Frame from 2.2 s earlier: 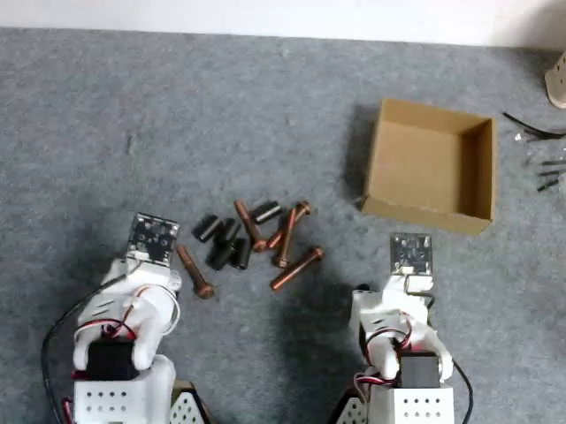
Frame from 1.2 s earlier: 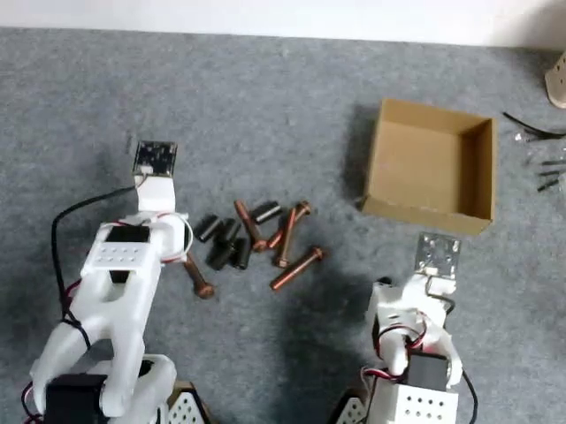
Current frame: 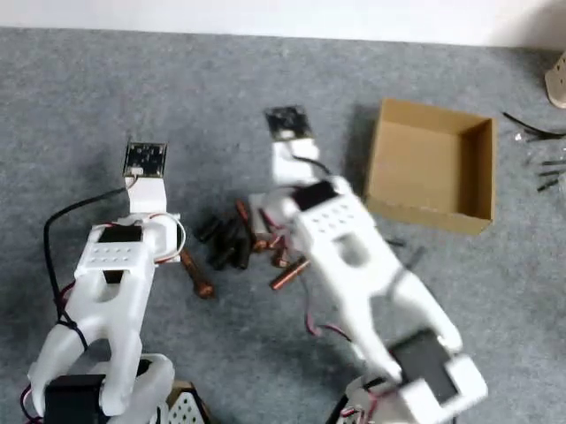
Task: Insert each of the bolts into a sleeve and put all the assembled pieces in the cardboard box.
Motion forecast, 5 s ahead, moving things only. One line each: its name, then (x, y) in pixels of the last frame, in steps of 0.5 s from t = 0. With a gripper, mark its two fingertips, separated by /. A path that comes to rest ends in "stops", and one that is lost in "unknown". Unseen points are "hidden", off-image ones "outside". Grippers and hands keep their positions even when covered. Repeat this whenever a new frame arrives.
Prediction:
left gripper: (147, 222)/(157, 223) (143, 222)/(153, 222) (140, 222)/(149, 222) (140, 222)/(149, 222) (140, 222)/(149, 222) (140, 222)/(149, 222) (140, 222)/(149, 222) (140, 222)/(149, 222) (140, 222)/(149, 222) (141, 222)/(151, 222) (155, 232)/(161, 251)
right gripper: (272, 208)/(302, 200) (248, 214)/(282, 210) (250, 210)/(283, 213) (251, 207)/(284, 216) (259, 204)/(285, 215) (267, 202)/(287, 214) (271, 205)/(288, 211) (272, 190)/(290, 191) (325, 199)/(342, 201) (350, 241)/(369, 242) (355, 245)/(374, 247)

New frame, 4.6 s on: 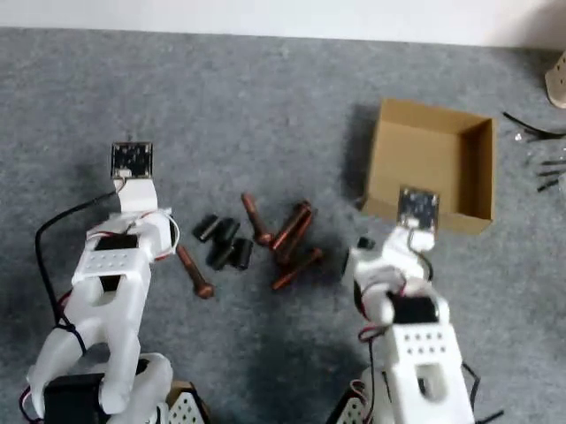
black sleeve: (364, 250) (364, 246) (364, 242) (363, 240) (363, 240) (363, 240) (363, 240) (363, 240) (350, 239) (320, 237) (291, 235)
copper bolt: (195, 272) (195, 272) (195, 272) (195, 272) (195, 269) (202, 269) (205, 243) (215, 218) hidden hidden (264, 200)
left gripper: (141, 222)/(151, 222) (159, 235)/(163, 258) (176, 248)/(176, 294) (188, 244)/(187, 291) (192, 250)/(188, 286) (193, 257)/(189, 278) (196, 234)/(193, 252) (212, 201)/(216, 216) (228, 190)/(240, 199) (242, 193)/(258, 198) (255, 196)/(275, 196)
right gripper: (356, 249)/(374, 251) (355, 244)/(374, 246) (355, 240)/(373, 242) (355, 238)/(373, 240) (355, 238)/(373, 240) (355, 238)/(373, 240) (355, 238)/(373, 240) (354, 237)/(372, 240) (340, 236)/(359, 237) (309, 235)/(327, 231) (278, 233)/(295, 225)

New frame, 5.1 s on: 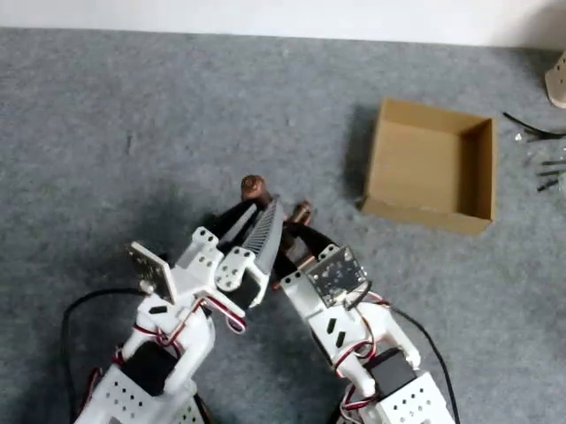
black sleeve: (285, 235) (285, 234) (285, 234) (283, 236) (282, 238) (281, 238) (286, 238) (309, 230) (336, 219) (366, 214) (388, 166)
copper bolt: (264, 200) (266, 204) (268, 210) (271, 217) (274, 224) (273, 227) (285, 239) (310, 232) (336, 220) (367, 214) (388, 168)
left gripper: (258, 197)/(279, 196) (259, 201)/(278, 200) (260, 207)/(278, 205) (262, 213)/(280, 212) (265, 219)/(282, 219) (266, 223)/(283, 223) (249, 215)/(294, 221) (229, 209)/(262, 215) (208, 205)/(219, 207) (189, 211)/(194, 214) (183, 213)/(188, 215)
right gripper: (272, 233)/(288, 223) (272, 232)/(289, 222) (272, 233)/(289, 223) (272, 236)/(289, 227) (272, 240)/(289, 231) (272, 240)/(290, 232) (276, 239)/(296, 229) (299, 228)/(319, 219) (326, 215)/(346, 208) (356, 207)/(377, 204) (377, 165)/(397, 164)

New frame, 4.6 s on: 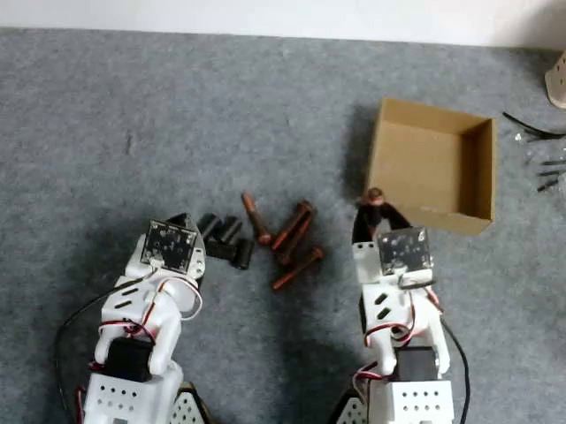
black sleeve: (372, 213) (392, 155) hidden hidden (386, 158) stops
copper bolt: (373, 213) (392, 156) (402, 172) (400, 172) (390, 168) (382, 166) stops
left gripper: (185, 213)/(190, 216) (182, 213)/(187, 215) (182, 213)/(187, 215) (182, 212)/(187, 213) (182, 211)/(187, 213) (168, 209)/(173, 211) (159, 208)/(164, 209) stops
right gripper: (363, 206)/(384, 204) (380, 155)/(401, 155) (397, 158)/(416, 164) (396, 155)/(421, 164) (346, 177)/(377, 181) (271, 221)/(304, 214) (233, 251)/(267, 240) (233, 255)/(260, 248) (239, 254)/(258, 249) (240, 254)/(257, 249) (261, 250)/(279, 246)

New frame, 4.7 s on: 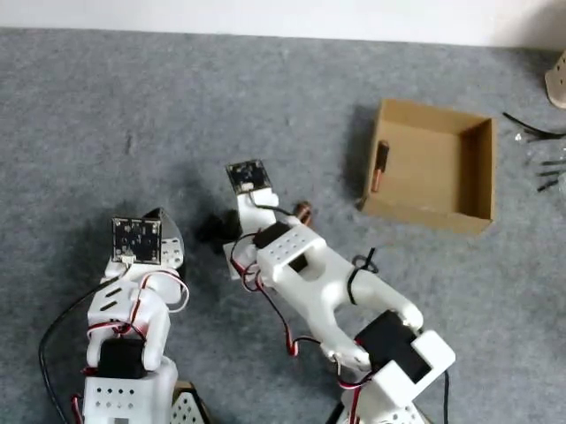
black sleeve: hidden hidden hidden (357, 240) (377, 229) stops
black sleeve: (225, 246) (225, 246) (225, 246) (225, 246) (225, 246) hidden (225, 246) (225, 246) (225, 246) (226, 246) (224, 267)
left gripper: (159, 208)/(164, 209) (159, 207)/(164, 209) (159, 206)/(164, 208) (158, 204)/(164, 205) (179, 201)/(188, 211) (213, 195)/(224, 213) (247, 194)/(244, 237) (247, 198)/(241, 233) (249, 199)/(242, 233) (255, 205)/(249, 246) (255, 209)/(249, 225)
right gripper: (240, 254)/(257, 249) (275, 247)/(294, 243) (311, 240)/(331, 237) (348, 236)/(368, 234) (368, 223)/(388, 222) stops

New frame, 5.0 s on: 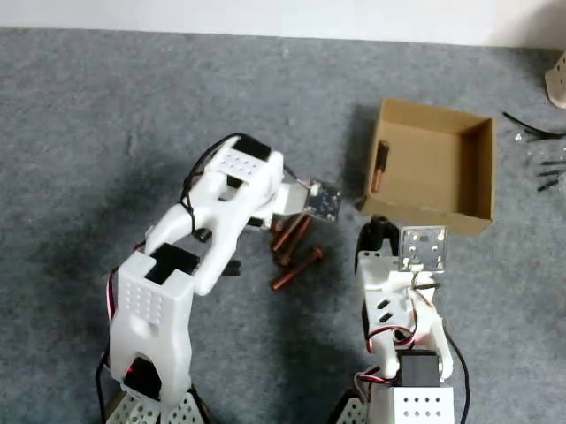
copper bolt: (259, 219) hidden hidden hidden hidden (252, 183) (257, 183) (290, 207) (265, 187) (266, 191) (270, 194)
black sleeve: (377, 231) (378, 231) (380, 231) (380, 231) (374, 229) (343, 218) (323, 217) (320, 216) (317, 210) (304, 217) (299, 222)
left gripper: (255, 209)/(249, 225) (260, 185)/(260, 199) (266, 160)/(271, 174) (254, 155)/(264, 167) (240, 186)/(252, 195) (247, 179)/(262, 184) (245, 183)/(267, 187) (275, 205)/(301, 207) (249, 188)/(273, 185) (254, 190)/(274, 189) (257, 192)/(278, 192)
right gripper: (367, 225)/(387, 223) (368, 225)/(388, 224) (370, 225)/(390, 224) (371, 225)/(390, 224) (364, 222)/(384, 221) (334, 211)/(353, 207) (313, 211)/(333, 205) (310, 211)/(329, 205) (307, 207)/(326, 199) (293, 214)/(311, 204) (287, 220)/(306, 209)

